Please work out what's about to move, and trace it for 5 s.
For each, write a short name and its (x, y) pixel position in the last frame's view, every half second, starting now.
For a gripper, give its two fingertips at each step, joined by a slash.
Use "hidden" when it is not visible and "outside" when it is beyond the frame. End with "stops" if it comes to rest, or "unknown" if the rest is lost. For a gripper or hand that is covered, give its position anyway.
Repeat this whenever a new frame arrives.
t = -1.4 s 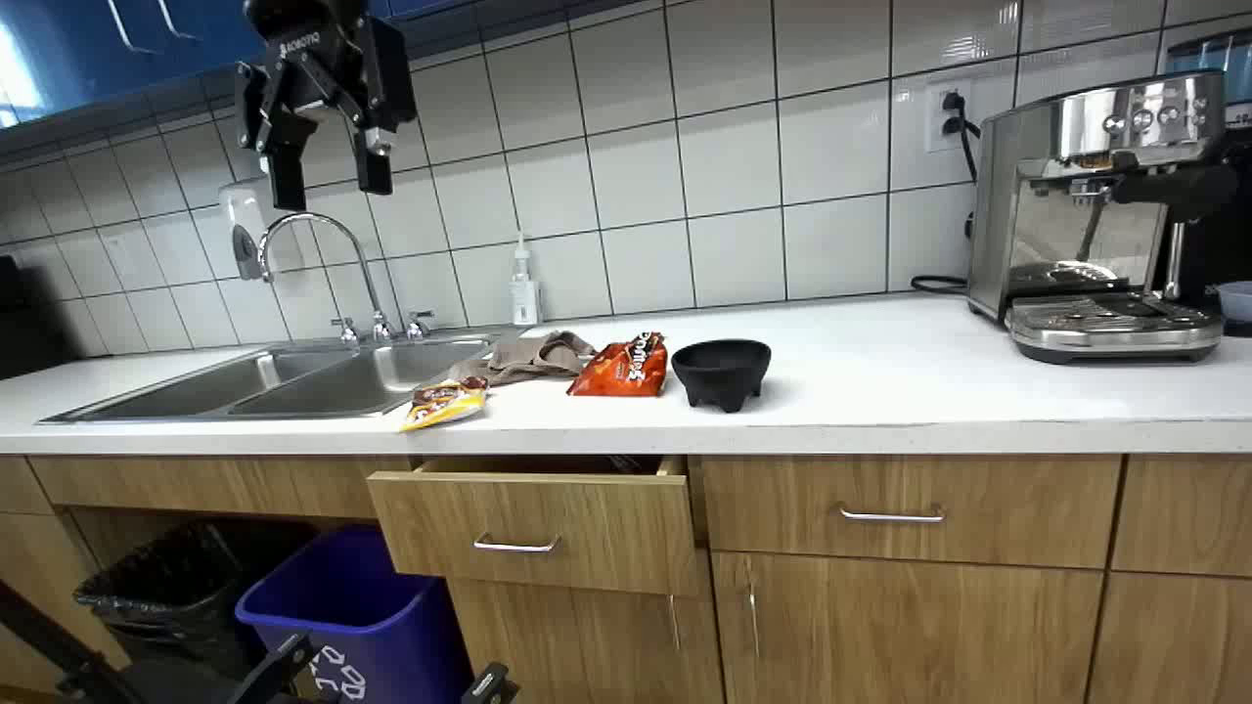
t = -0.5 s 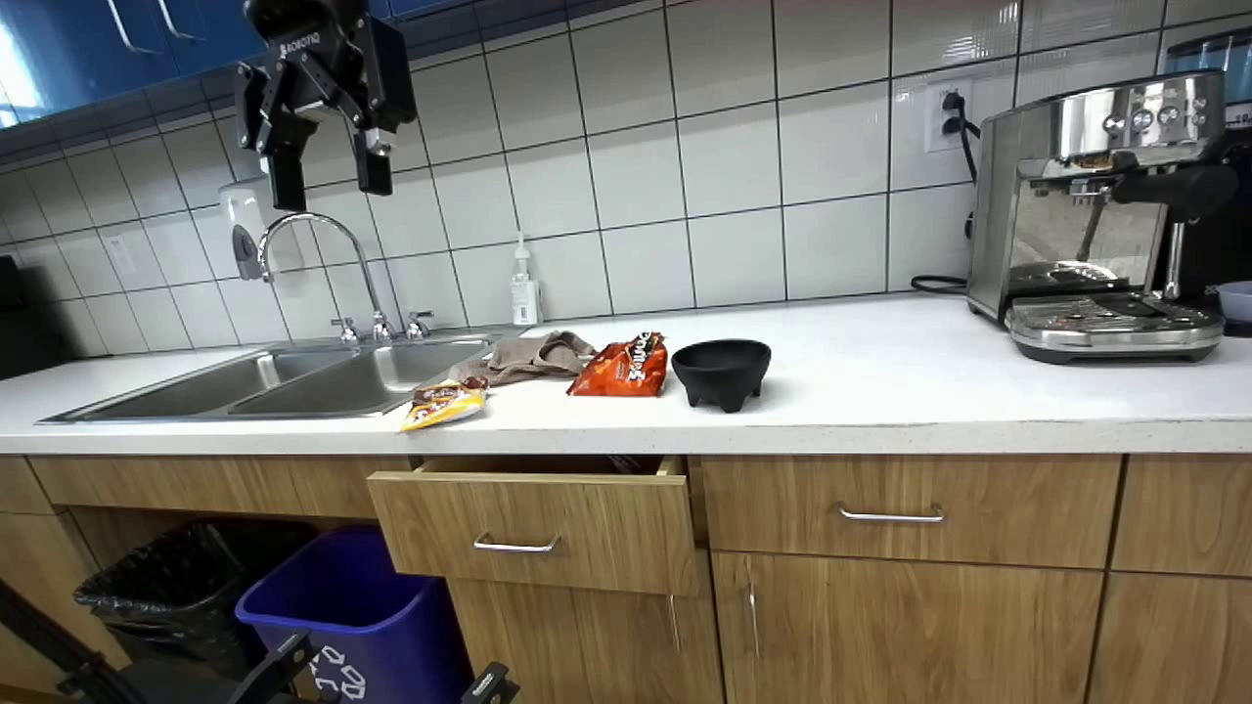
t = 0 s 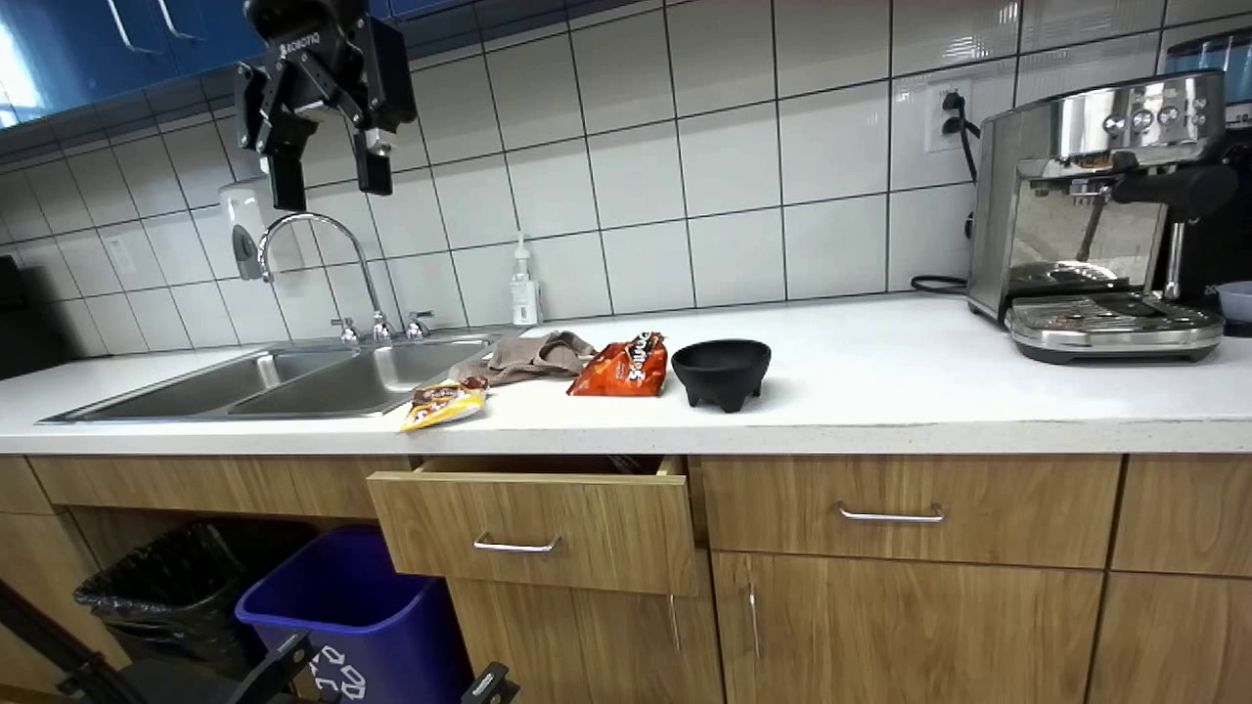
gripper: (382, 192)/(297, 208) (381, 193)/(297, 209) (382, 251)/(297, 263) (399, 335)/(315, 342) (431, 375)/(350, 380) (490, 403)/(412, 411) (530, 420)/(457, 429) (543, 421)/(472, 430) (543, 421)/(472, 430) (538, 427)/(468, 435) (544, 442)/(476, 449)

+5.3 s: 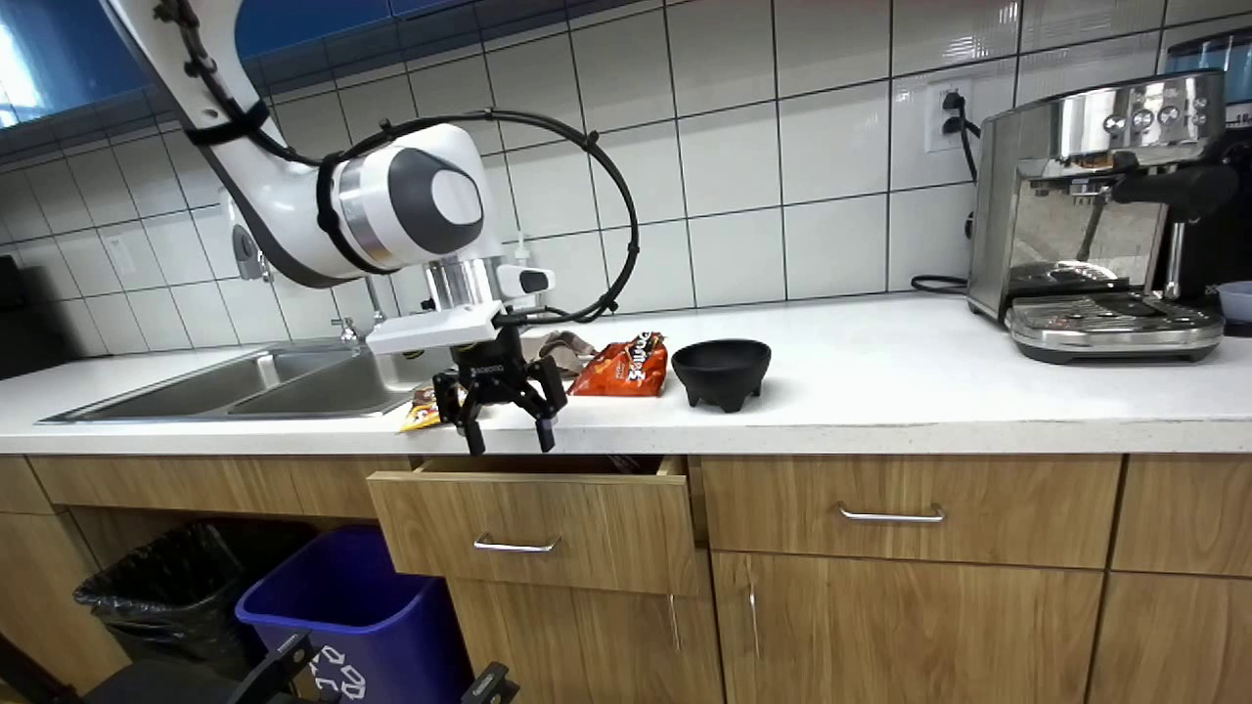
wooden drawer with metal handle: (534, 522) (534, 522) (534, 522) (534, 522) (534, 522) (534, 522) (534, 523) (531, 528) (525, 536) (513, 552) (501, 568)
brown wrapped candy bar: (626, 462) (626, 462) (626, 462) (626, 462) (626, 462) (626, 462) (625, 463) (623, 467) (620, 475) (612, 494) (605, 514)
gripper: (546, 449)/(480, 455) (548, 459)/(483, 466) (553, 465)/(489, 471) (557, 468)/(495, 474) (561, 466)/(501, 470) (563, 477)/(504, 479) (562, 479)/(503, 480) (558, 484)/(499, 486) (553, 490)/(493, 491) (540, 507)/(478, 508) (518, 537)/(451, 536)

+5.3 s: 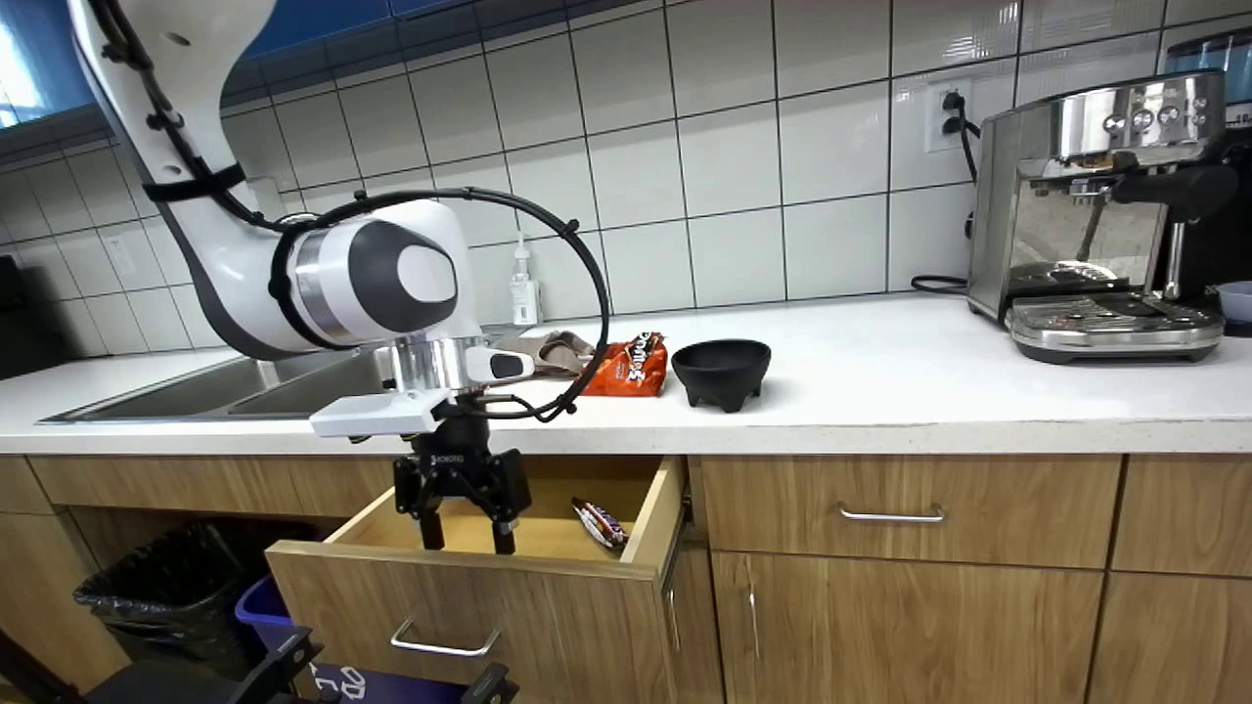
gripper: (504, 554)/(434, 553) (495, 553)/(424, 551) (486, 508)/(415, 509) (489, 447)/(421, 453) (510, 389)/(439, 399) (515, 364)/(444, 378) (499, 354)/(430, 370) (474, 351)/(409, 366) stops

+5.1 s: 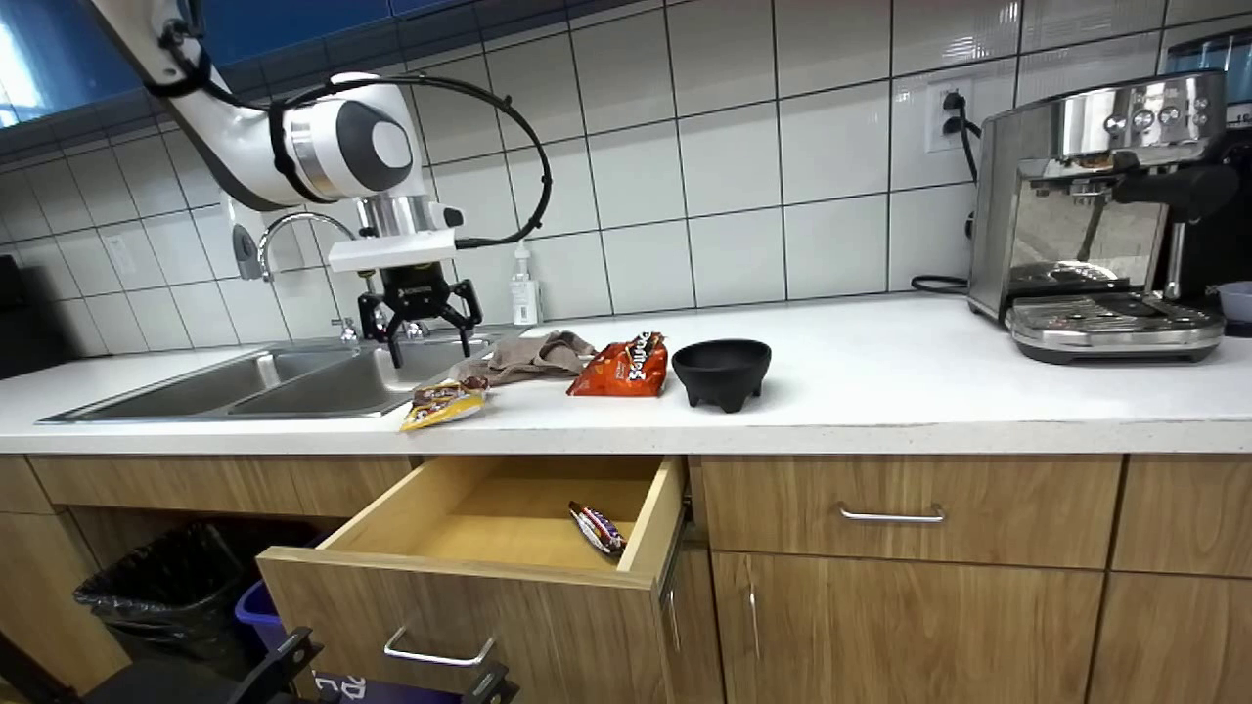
yellow snack packet: (446, 403) (446, 403) (446, 403) (446, 403) (446, 403) (446, 403) (445, 405) (450, 407) (452, 450) (453, 502) (454, 548)
gripper: (467, 355)/(403, 367) (465, 359)/(405, 370) (458, 367)/(400, 378) (466, 372)/(409, 383) (473, 380)/(417, 390) (475, 385)/(419, 395) (478, 394)/(421, 405) (485, 396)/(427, 407) (482, 398)/(422, 410) (476, 406)/(413, 418) (474, 404)/(410, 417)

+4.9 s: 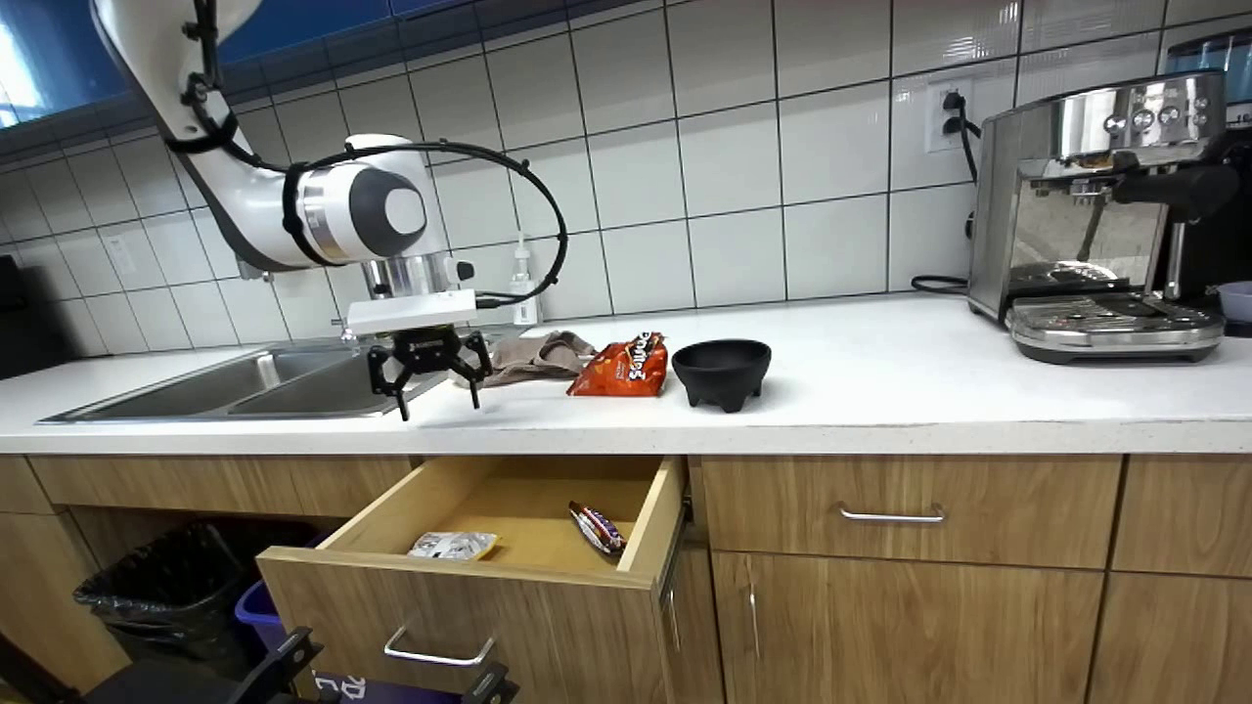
red Doritos chip bag: (624, 368) (624, 368) (624, 368) (624, 368) (624, 368) (624, 368) (624, 368) (624, 368) (623, 368) (611, 369) (597, 373)
gripper: (474, 406)/(410, 419) (484, 378)/(420, 389) (517, 341)/(457, 349) (559, 322)/(504, 327) (604, 319)/(552, 322) (638, 321)/(589, 323) (668, 327)/(618, 332) (675, 337)/(627, 342) (674, 348)/(626, 353) (657, 353)/(610, 358) (643, 356)/(594, 361)

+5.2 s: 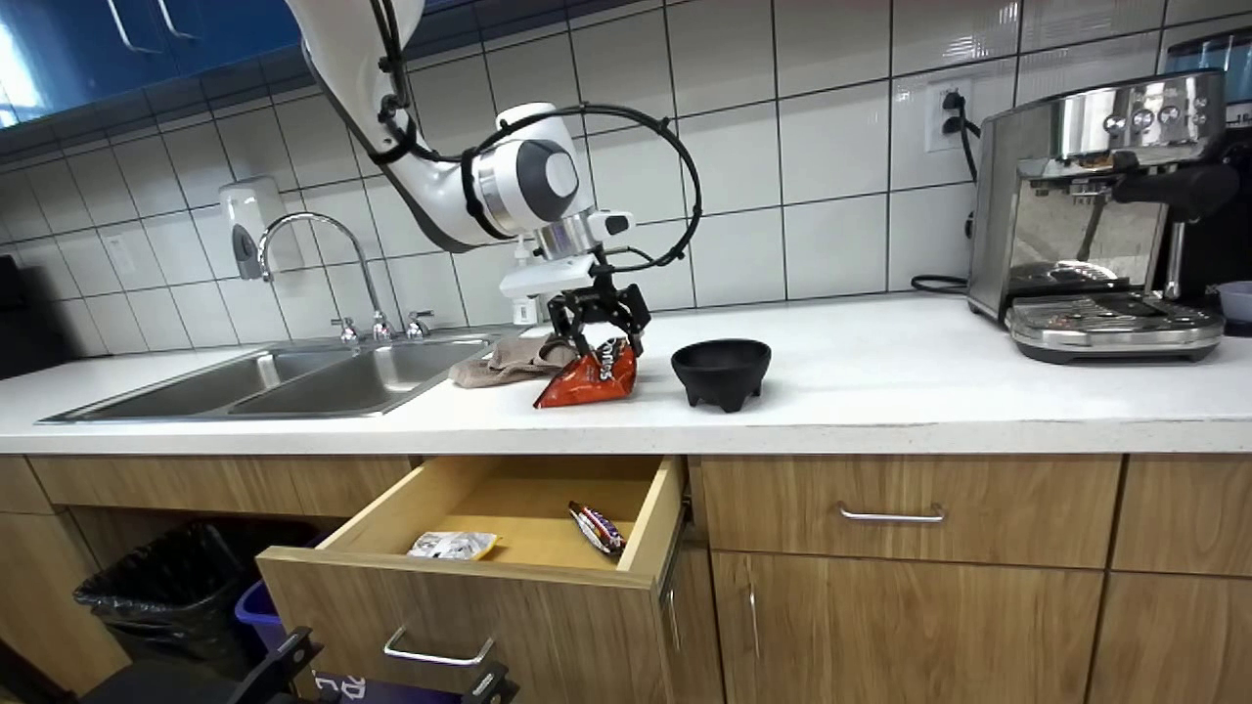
red Doritos chip bag: (593, 375) (569, 388) (542, 400) (526, 414) (515, 477) (503, 546) stops
gripper: (639, 356)/(589, 362) (617, 368)/(565, 373) (593, 378)/(538, 384) (578, 396)/(519, 404) (577, 394)/(516, 404) (570, 377)/(509, 388) (563, 373)/(502, 384) stops

